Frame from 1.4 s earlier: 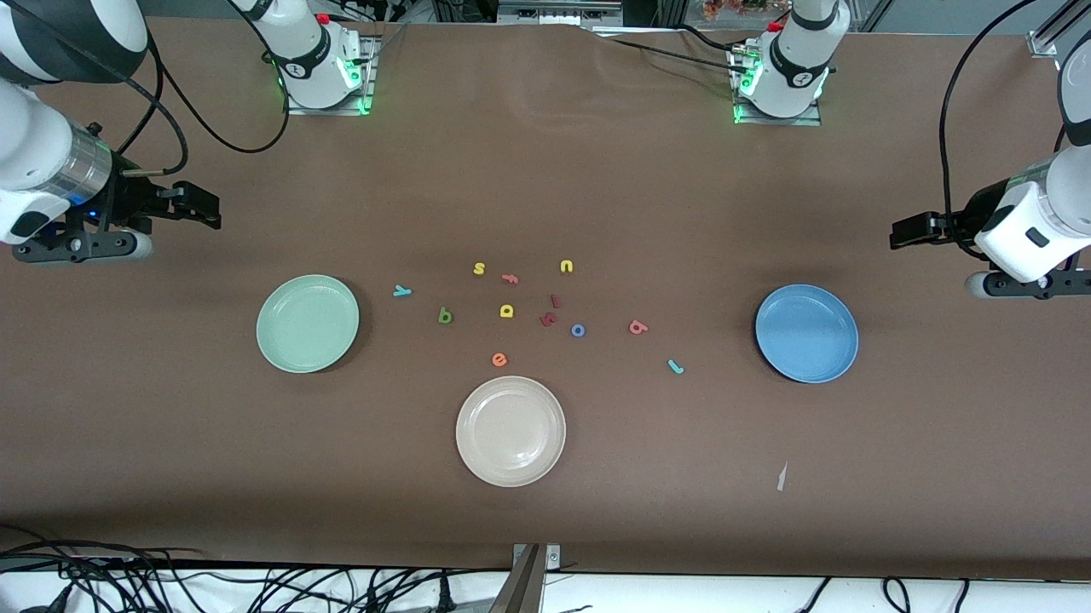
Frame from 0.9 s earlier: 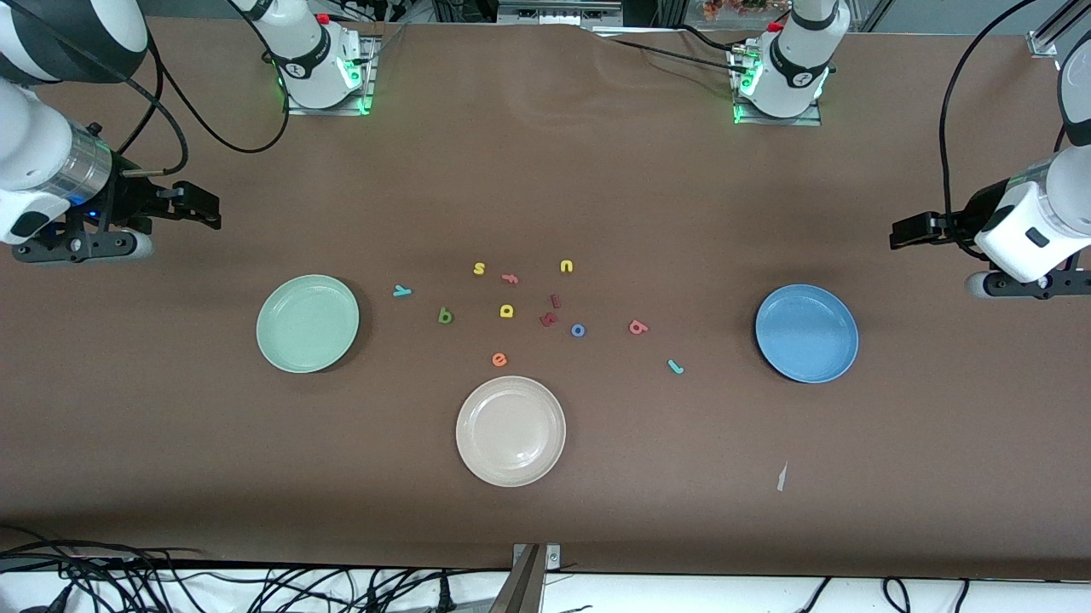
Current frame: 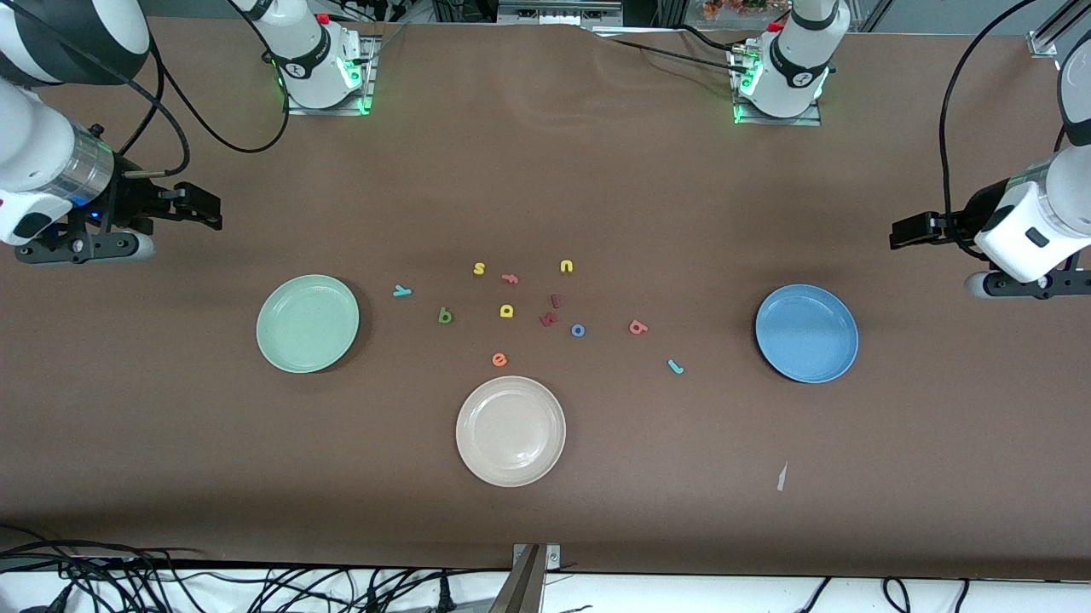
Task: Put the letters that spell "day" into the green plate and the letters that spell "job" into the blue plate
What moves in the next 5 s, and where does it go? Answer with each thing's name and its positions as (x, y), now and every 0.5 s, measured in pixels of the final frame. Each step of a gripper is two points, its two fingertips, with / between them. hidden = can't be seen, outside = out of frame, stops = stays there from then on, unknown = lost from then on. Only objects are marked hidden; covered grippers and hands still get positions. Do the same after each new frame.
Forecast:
red letter b: (638, 327) (638, 327) (638, 327) (638, 327) hidden hidden hidden hidden hidden hidden (788, 330)
robot's left gripper: (893, 241)/(957, 240) (828, 264)/(889, 266) (700, 314)/(751, 301) (623, 315)/(666, 299) (617, 323)/(654, 309) (619, 328)/(649, 314) (623, 331)/(640, 322) (631, 335)/(643, 329) (713, 338)/(726, 335) (786, 332)/(799, 331) (773, 331)/(807, 326)
robot's right gripper: (155, 229)/(217, 224) (166, 233)/(227, 227) (204, 241)/(264, 240) (275, 257)/(329, 261) (328, 269)/(379, 270) (353, 288)/(400, 284) (364, 288)/(408, 282) (377, 292)/(420, 286) (382, 294)/(423, 287) (386, 294)/(422, 288) (391, 296)/(417, 292)

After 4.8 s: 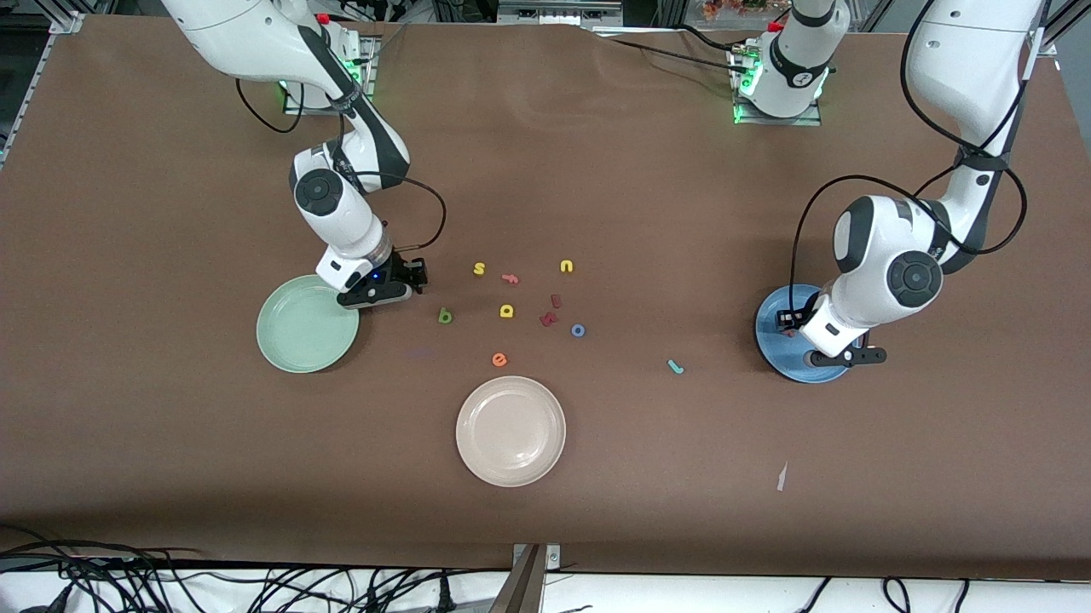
teal letter j: (675, 366) (675, 366) hidden hidden hidden hidden hidden hidden hidden (813, 329) (813, 329)
robot's left gripper: (782, 327)/(805, 325) (706, 352)/(747, 334) (667, 370)/(700, 345) (671, 371)/(681, 361) (672, 369)/(677, 364) (709, 363)/(715, 358) (809, 322)/(816, 320) (799, 329)/(824, 323) (708, 335)/(748, 312) (604, 350)/(636, 318) (575, 339)/(602, 306)
robot's right gripper: (390, 295)/(418, 291) (395, 297)/(413, 294) (396, 298)/(413, 295) (368, 300)/(386, 295) (294, 308)/(314, 301) (287, 310)/(325, 297) (348, 307)/(387, 301) (412, 300)/(449, 305) (423, 308)/(457, 313) (426, 310)/(457, 315) (431, 312)/(456, 315)

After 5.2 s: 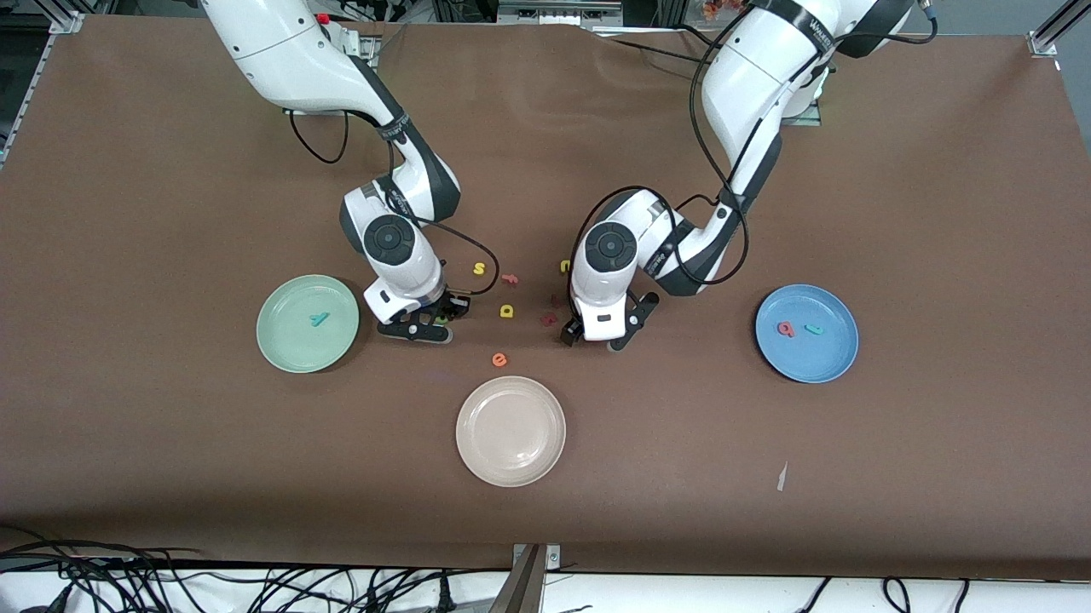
robot's left gripper: (573, 335)/(598, 304) (564, 336)/(587, 306) (566, 335)/(581, 314) (570, 332)/(577, 322) (617, 339)/(626, 330) (706, 332)/(717, 325) (790, 319)/(804, 316) (792, 326)/(830, 320) (843, 317)/(895, 303) (890, 295)/(943, 282) (934, 268)/(990, 254)
robot's right gripper: (435, 314)/(450, 316) (415, 321)/(428, 322) (335, 320)/(350, 319) (311, 315)/(332, 313) (325, 308)/(363, 309) (403, 285)/(438, 294) (450, 290)/(487, 300) (479, 301)/(515, 310) (489, 300)/(525, 307) (489, 304)/(523, 311) (493, 307)/(518, 312)

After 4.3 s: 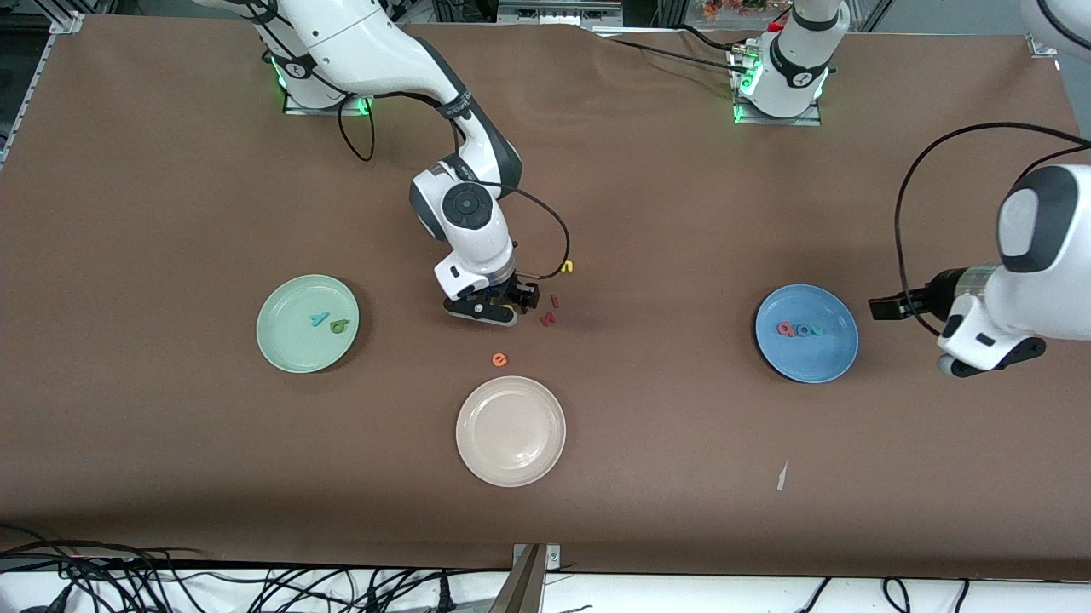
yellow letter a: hidden hidden hidden hidden hidden hidden (287, 300) (285, 322) stops
robot's left gripper: (873, 304)/(926, 289) (922, 282)/(978, 269) (951, 222)/(1015, 210) (930, 212)/(994, 207) (928, 212)/(992, 209) (933, 211)/(998, 209) stops
robot's right gripper: (489, 302)/(524, 309) (491, 306)/(520, 312) (495, 309)/(516, 312) (498, 312)/(510, 314) (436, 316)/(450, 317) (312, 310)/(327, 307) (271, 297)/(293, 293) (243, 299)/(286, 291) (215, 291)/(265, 287) (155, 265)/(220, 258) (152, 264)/(219, 257)

